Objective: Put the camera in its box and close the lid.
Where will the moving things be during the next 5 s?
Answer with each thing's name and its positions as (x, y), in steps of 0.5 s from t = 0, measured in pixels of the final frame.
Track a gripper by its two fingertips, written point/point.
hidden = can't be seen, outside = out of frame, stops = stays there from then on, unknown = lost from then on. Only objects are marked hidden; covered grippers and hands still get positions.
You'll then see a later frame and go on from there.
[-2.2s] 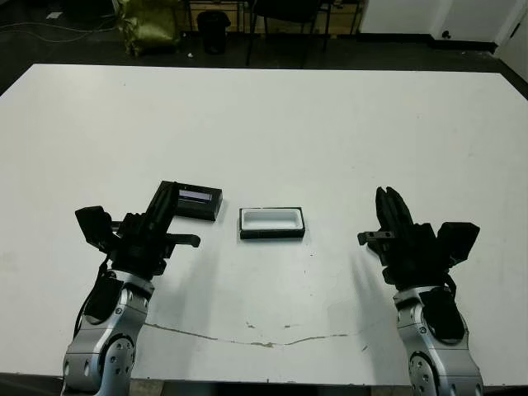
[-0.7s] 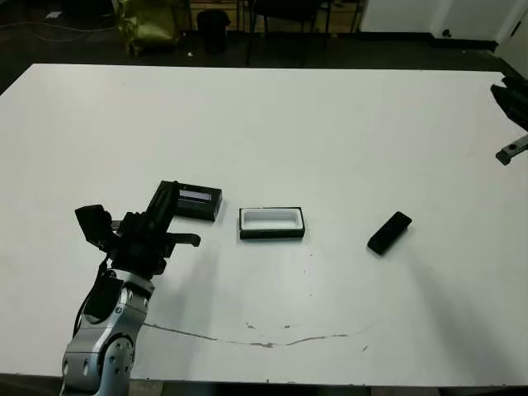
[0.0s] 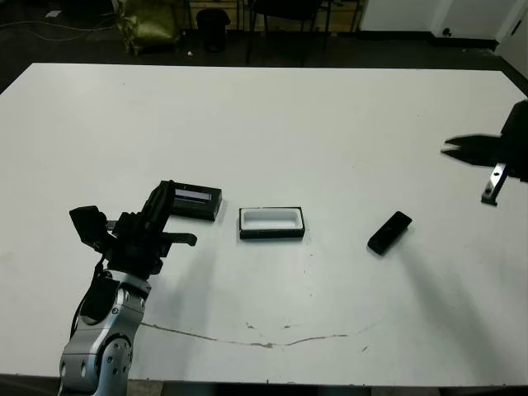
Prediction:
slim black camera: (389, 233) (389, 233) (389, 233) (389, 233) (389, 233) (389, 233) (389, 233) (389, 233) (388, 233) (380, 233) (372, 233)
right gripper: (441, 151)/(445, 142) (418, 182)/(420, 173) (417, 209)/(416, 200) (422, 230)/(419, 221) (416, 238)/(412, 229) (417, 238)/(413, 231) (414, 240)/(411, 233) (412, 236)/(409, 229) (410, 229)/(407, 221) (396, 224)/(394, 217) (382, 220)/(380, 213)

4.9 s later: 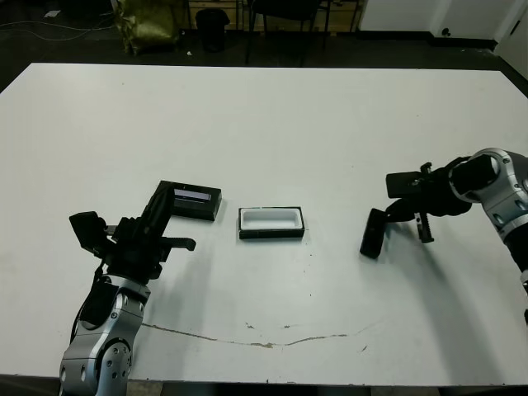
slim black camera: (374, 233) (363, 231) (355, 232) (351, 233) stops
right gripper: (385, 221)/(384, 215) (366, 215)/(364, 208) (348, 212)/(345, 204) (349, 201)/(347, 194) (368, 172)/(371, 165) (388, 142)/(395, 135) (383, 171)/(390, 165) (372, 197)/(384, 187) (360, 209)/(380, 193) (349, 221)/(377, 199) (342, 230)/(375, 203)

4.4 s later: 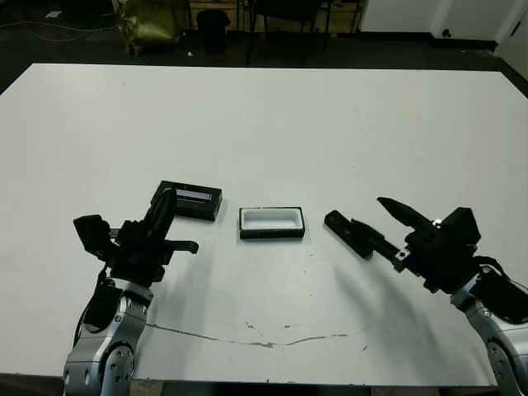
slim black camera: (350, 233) (350, 233) (350, 233) (350, 233) (350, 233) (349, 232) (351, 229) (352, 192) (331, 146) (296, 168) (279, 183)
right gripper: (351, 219)/(377, 198) (344, 229)/(376, 202) (336, 238)/(374, 207) (332, 246)/(372, 213) (340, 249)/(367, 227) (343, 245)/(362, 227) (347, 241)/(363, 226) (351, 206)/(365, 188) (334, 163)/(343, 142) (304, 181)/(305, 159) (290, 194)/(287, 172)

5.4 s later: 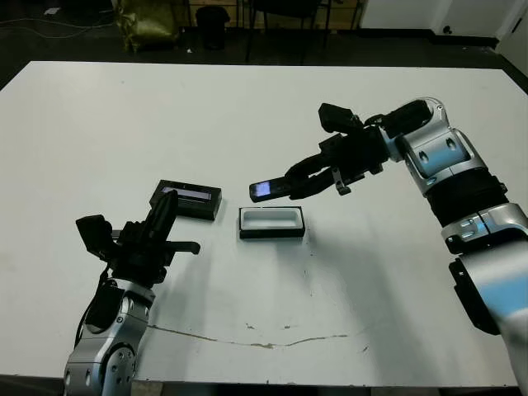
slim black camera: (277, 188) (273, 196) (272, 203) (271, 209) (269, 213) (269, 215) (270, 217) stops
right gripper: (290, 198)/(285, 175) (285, 206)/(280, 183) (284, 211)/(278, 189) (283, 217)/(277, 196) (280, 221)/(275, 200) (279, 223)/(273, 202) (279, 225)/(274, 204) (278, 228)/(273, 205) (275, 238)/(267, 202) (274, 247)/(263, 197) (279, 207)/(281, 152)

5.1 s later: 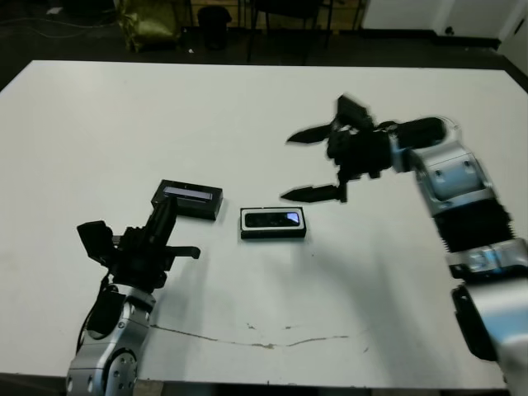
left gripper: (169, 196)/(176, 196) (165, 193)/(172, 192) (132, 143)/(139, 144) (148, 65)/(154, 70) (174, 87)/(177, 92) (167, 123)/(167, 129) (170, 146)/(168, 151) (170, 164)/(168, 169) (168, 174)/(164, 179) (164, 178)/(161, 183) (161, 180)/(158, 185)
right gripper: (280, 196)/(286, 141) (333, 175)/(363, 139) (371, 187)/(380, 183) (375, 186)/(385, 181) (379, 186)/(389, 181) (383, 195)/(393, 191) (381, 197)/(391, 193) (380, 199)/(390, 195) stops

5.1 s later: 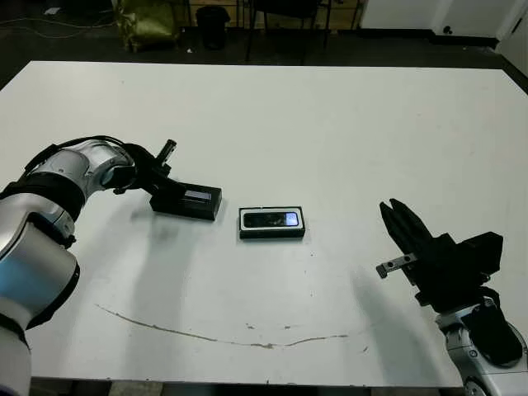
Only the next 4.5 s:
black box lid: (186, 200) (188, 203) (193, 209) (193, 217) (199, 223) (202, 232) stops
left gripper: (161, 180)/(158, 185) (163, 183)/(160, 188) (165, 191)/(161, 196) (162, 202)/(158, 206) (168, 216)/(164, 220) (173, 230)/(169, 234) (167, 227)/(163, 231) (134, 190)/(132, 195) (120, 135)/(123, 141) (138, 148)/(145, 152)
right gripper: (380, 202)/(391, 199) (380, 202)/(390, 199) (379, 203)/(389, 200) (379, 205)/(390, 201) (379, 205)/(390, 202) (380, 206)/(390, 202) (378, 206)/(388, 203) (376, 208)/(386, 204) (374, 211)/(384, 207) (370, 213)/(379, 210)

